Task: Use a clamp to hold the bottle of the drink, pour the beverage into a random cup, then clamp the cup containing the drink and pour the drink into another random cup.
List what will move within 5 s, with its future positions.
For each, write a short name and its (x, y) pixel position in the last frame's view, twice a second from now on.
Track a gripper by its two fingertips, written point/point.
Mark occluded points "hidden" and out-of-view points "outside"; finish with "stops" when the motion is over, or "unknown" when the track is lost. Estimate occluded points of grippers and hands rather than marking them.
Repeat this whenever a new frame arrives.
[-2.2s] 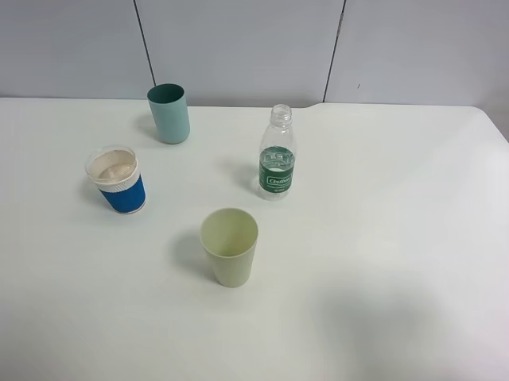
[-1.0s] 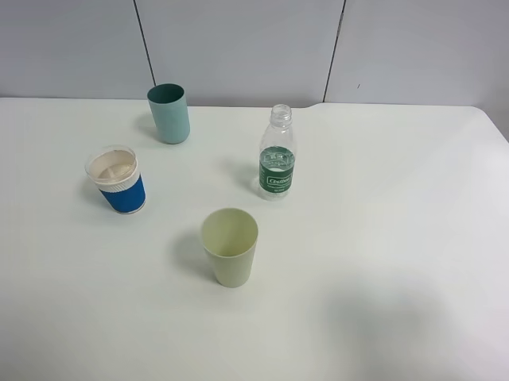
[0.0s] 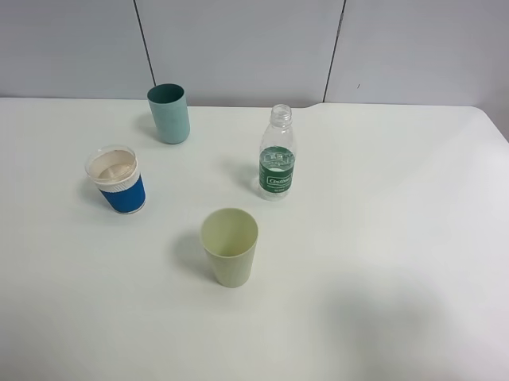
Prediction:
black robot gripper: outside outside outside outside outside (100, 226)/(36, 183) (121, 217)/(57, 184) (141, 214)/(84, 187) (143, 211)/(88, 187) (144, 207)/(89, 186) (145, 203)/(93, 185)

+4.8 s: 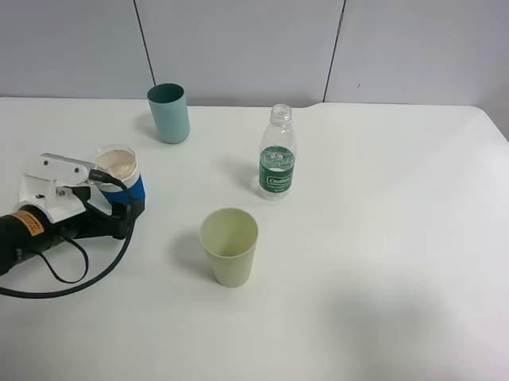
clear cup with blue sleeve: (118, 180) (122, 180) (125, 179) (119, 172) (98, 154) (69, 138) (89, 149) (125, 150) (156, 156) (169, 160) (170, 162)
black robot gripper: (144, 204)/(90, 186) (148, 200)/(100, 184) (151, 196)/(110, 182) (149, 188)/(108, 174) (131, 173)/(86, 160) (106, 160)/(57, 147) (121, 173)/(75, 150) (149, 178)/(105, 145) (170, 187)/(131, 145) (178, 188)/(140, 145) (176, 188)/(144, 142)

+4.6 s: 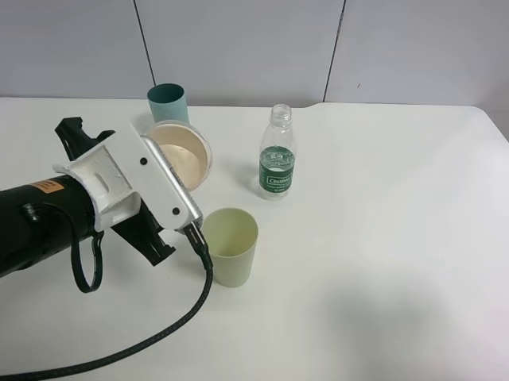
clear cup with blue sleeve: (170, 160) (170, 162) (169, 163) (169, 165) (172, 163) (174, 161) (177, 159) (182, 156) (187, 151) (192, 145) (199, 140)
black robot gripper: (179, 188)/(141, 144) (175, 188)/(145, 142) (171, 188)/(149, 139) (167, 188)/(153, 137) (167, 183)/(158, 131) (166, 179)/(162, 125) (166, 175)/(166, 121) (166, 169)/(173, 114) (166, 160)/(180, 107) (166, 149)/(189, 98) (167, 136)/(199, 91)

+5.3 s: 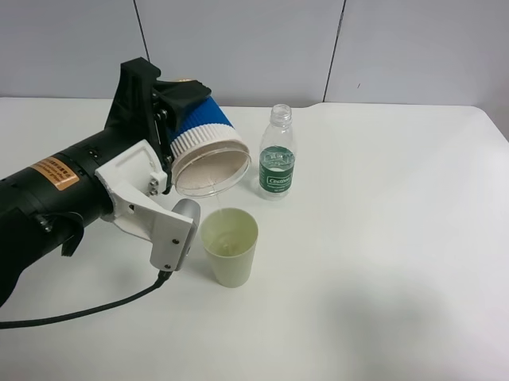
clear cup with blue sleeve: (204, 141) (205, 139) (190, 119) (163, 92) (144, 110) (125, 130) (119, 151) (127, 169) (132, 180) stops
black robot gripper: (170, 131)/(210, 90) (171, 130)/(208, 89) (204, 154)/(162, 102) (204, 125)/(150, 100) (181, 139)/(134, 117) (158, 155)/(117, 134) (150, 172)/(112, 152) (154, 188)/(119, 170) (158, 199)/(123, 181) (160, 201)/(121, 180) (160, 197)/(109, 169)

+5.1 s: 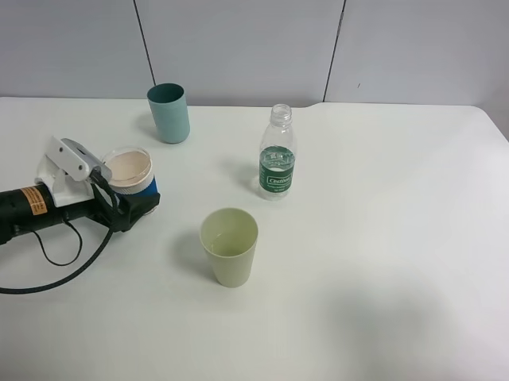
black robot gripper: (160, 196)/(107, 167) (107, 126)/(43, 94) outside outside outside outside outside outside outside outside outside

